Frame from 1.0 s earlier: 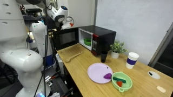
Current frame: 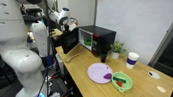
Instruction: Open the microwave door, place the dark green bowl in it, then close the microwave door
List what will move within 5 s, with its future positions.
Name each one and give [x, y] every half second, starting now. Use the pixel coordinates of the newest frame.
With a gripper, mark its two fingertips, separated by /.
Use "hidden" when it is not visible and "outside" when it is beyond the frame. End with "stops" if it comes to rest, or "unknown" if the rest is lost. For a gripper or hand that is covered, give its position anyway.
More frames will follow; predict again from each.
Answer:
red and black microwave door: [71, 40] [75, 41] [81, 41] [82, 40] [83, 40] stops
gripper: [70, 32]/[66, 36] [73, 33]/[71, 37] [77, 34]/[75, 39] [81, 35]/[78, 39] [82, 35]/[77, 38] [83, 35]/[78, 39] [85, 35]/[79, 39] [86, 35]/[80, 39] [84, 35]/[79, 38] [81, 32]/[75, 34] [80, 28]/[73, 30]

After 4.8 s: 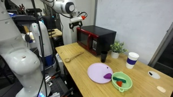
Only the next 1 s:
gripper: [80, 29]/[74, 31] [81, 29]/[73, 30] [85, 31]/[77, 32]

